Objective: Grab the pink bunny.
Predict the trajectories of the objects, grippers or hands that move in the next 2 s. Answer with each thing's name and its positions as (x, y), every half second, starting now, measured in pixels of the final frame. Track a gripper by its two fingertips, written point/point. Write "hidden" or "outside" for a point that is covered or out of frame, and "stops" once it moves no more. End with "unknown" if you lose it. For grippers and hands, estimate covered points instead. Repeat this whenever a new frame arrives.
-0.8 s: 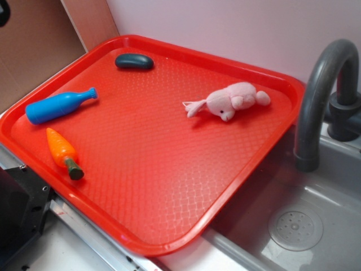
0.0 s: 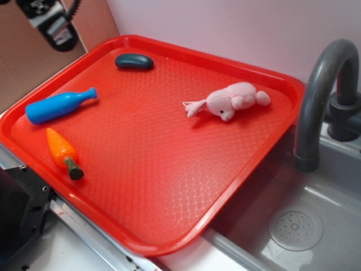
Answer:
robot's right gripper: (51, 14)/(69, 33) (136, 37)/(152, 55) (198, 59)/(217, 81) (224, 96)/(240, 121) (227, 101)/(240, 121)

